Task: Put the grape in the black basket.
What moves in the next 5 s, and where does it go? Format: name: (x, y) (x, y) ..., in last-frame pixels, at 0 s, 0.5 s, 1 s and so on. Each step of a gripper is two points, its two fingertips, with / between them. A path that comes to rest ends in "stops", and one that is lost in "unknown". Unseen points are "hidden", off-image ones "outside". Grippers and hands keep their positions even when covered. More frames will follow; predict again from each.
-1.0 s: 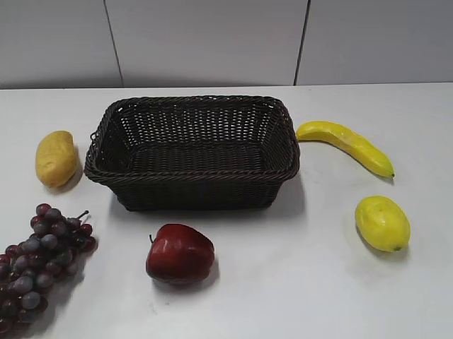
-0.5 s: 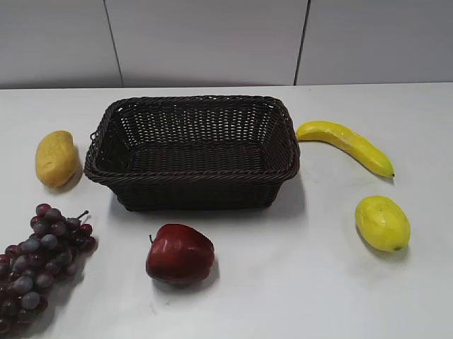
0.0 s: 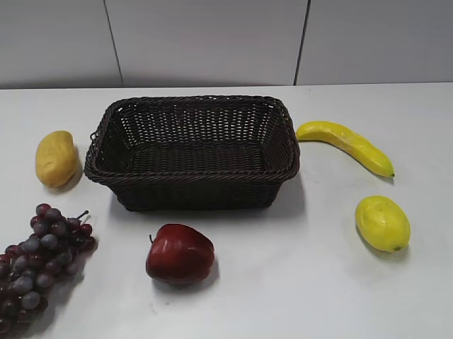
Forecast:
bunch of purple grapes: (38, 266) (38, 266) (38, 266) (38, 266) (38, 266) (38, 265) (39, 263) (33, 231) (43, 80) (125, 39) (171, 116)
robot's left gripper: outside outside outside outside/(10, 229) (4, 244)/(45, 257) (32, 239)/(74, 252) (46, 247)/(68, 253) (29, 228)/(49, 233) outside/(14, 10) outside (164, 87)/(174, 87)

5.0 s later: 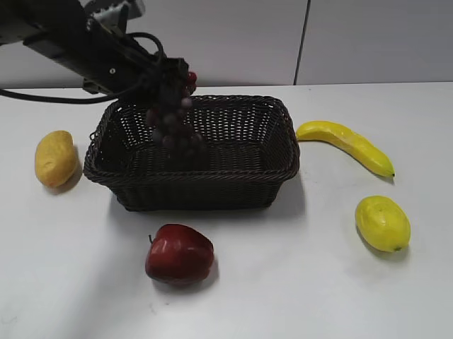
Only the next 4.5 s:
bunch of purple grapes: (175, 123) (163, 153) stops
robot's left gripper: (164, 93)/(175, 93) (153, 104)/(189, 106) (73, 51)/(111, 63) outside outside outside outside outside outside outside

